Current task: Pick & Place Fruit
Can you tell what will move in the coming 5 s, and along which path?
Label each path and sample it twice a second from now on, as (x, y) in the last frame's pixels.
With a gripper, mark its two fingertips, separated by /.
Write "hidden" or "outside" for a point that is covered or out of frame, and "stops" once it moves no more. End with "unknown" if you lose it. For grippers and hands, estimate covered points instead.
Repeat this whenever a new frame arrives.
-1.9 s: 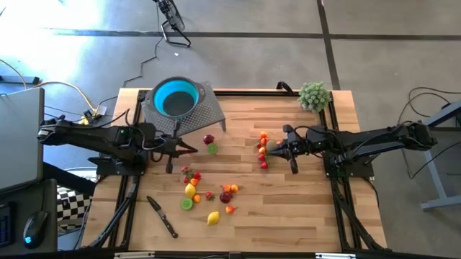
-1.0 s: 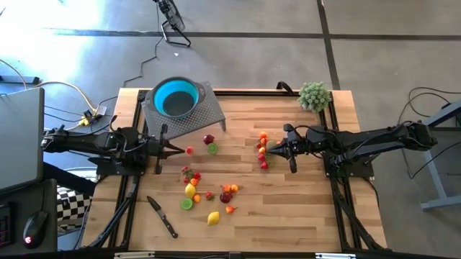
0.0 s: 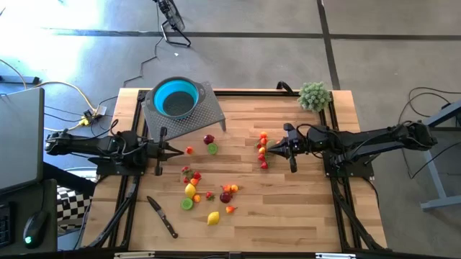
robot's right gripper: (267, 150)/(267, 150) (267, 149)/(267, 148) (266, 143)/(266, 143) (267, 136)/(267, 136) (263, 135)/(263, 135) (261, 137)/(261, 137) (261, 138)/(263, 134) (261, 138)/(266, 133) (262, 140)/(266, 135) stops

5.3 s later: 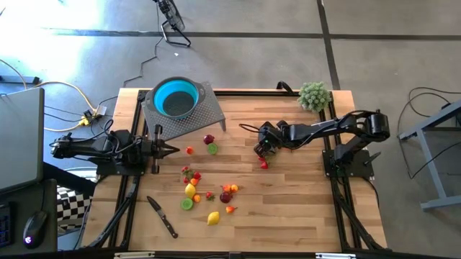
orange-yellow cherry: hidden hidden hidden (254, 127) (245, 123) (244, 122) (243, 123) (242, 125) (240, 125) (236, 125) (223, 126)
robot's left gripper: (180, 150)/(180, 150) (180, 150)/(180, 150) (180, 150)/(180, 150) (180, 150)/(180, 150) (179, 150)/(179, 150) (180, 148)/(179, 155) (180, 142)/(179, 150) (180, 140)/(179, 149) (181, 138)/(181, 147) (181, 135)/(182, 144) (181, 134)/(182, 143)
robot's right gripper: (261, 140)/(265, 137) (263, 138)/(263, 138) (262, 136)/(262, 136) (256, 125)/(256, 125) (248, 120)/(248, 120) (247, 120)/(247, 120) (247, 120)/(247, 120) (246, 123)/(246, 123) (245, 124)/(245, 124) (243, 122)/(243, 122) (227, 124)/(227, 123)

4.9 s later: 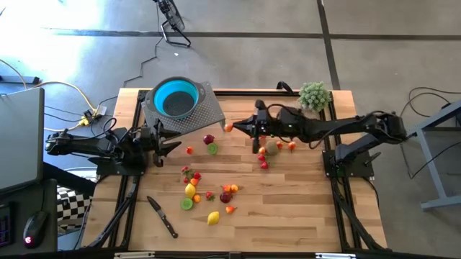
orange-yellow cherry: (228, 127) (203, 119) (200, 112) (196, 106) (193, 99) (179, 102) (177, 102) stops
robot's right gripper: (232, 124)/(232, 124) (207, 116)/(207, 116) (195, 101)/(195, 101) (198, 93)/(198, 93) (198, 95)/(198, 95) (197, 98)/(199, 92) (206, 104)/(206, 103) (212, 120)/(212, 120) (239, 119)/(239, 119) (271, 122)/(271, 122) (283, 136)/(283, 136)

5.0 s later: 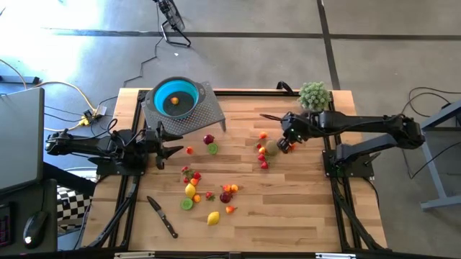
robot's right gripper: (283, 136)/(283, 136) (287, 139)/(287, 138) (280, 144)/(286, 136) (281, 148)/(284, 140) (281, 150)/(283, 141) (281, 147)/(284, 138) (280, 147)/(282, 139) (279, 146)/(281, 140) (280, 144)/(280, 143) (280, 143)/(280, 143) (283, 135)/(283, 135)

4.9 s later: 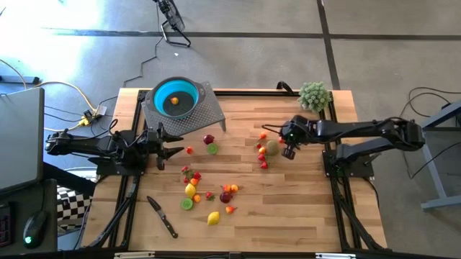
red-orange cherry: (282, 140) (273, 127) (261, 123) (250, 125) (241, 128) (237, 130) (237, 131) (225, 135) (218, 137) stops
robot's left gripper: (184, 139)/(184, 148) (184, 139)/(184, 148) (184, 139)/(184, 148) (183, 138)/(184, 147) (183, 133)/(184, 142) (193, 135)/(194, 144) (198, 133)/(200, 142) (205, 132)/(207, 141) (206, 131)/(207, 139) (213, 136)/(213, 145) (221, 137)/(222, 146)
robot's right gripper: (283, 138)/(283, 138) (277, 126)/(277, 126) (264, 122)/(264, 122) (255, 125)/(255, 125) (244, 130)/(244, 130) (244, 130)/(244, 130) (244, 131)/(244, 131) (228, 137)/(228, 137) stops

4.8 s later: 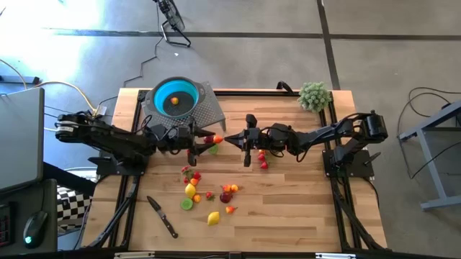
red-orange cherry: (218, 139) (218, 139) (218, 140) (218, 140) (218, 140) (218, 140) (203, 126) (188, 112) (175, 104) (169, 104) (171, 106)
robot's left gripper: (217, 135)/(217, 144) (224, 137)/(224, 146) (224, 137)/(224, 146) (224, 138)/(224, 145) (224, 138)/(224, 145) (224, 139)/(224, 145) (216, 128)/(217, 134) (192, 105)/(195, 111) (173, 98)/(179, 102) (168, 101)/(174, 104) (168, 102)/(175, 105)
robot's right gripper: (225, 139)/(225, 139) (225, 139)/(225, 139) (225, 139)/(225, 139) (225, 139)/(225, 139) (225, 140)/(225, 139) (226, 145)/(226, 138) (234, 146)/(234, 137) stops

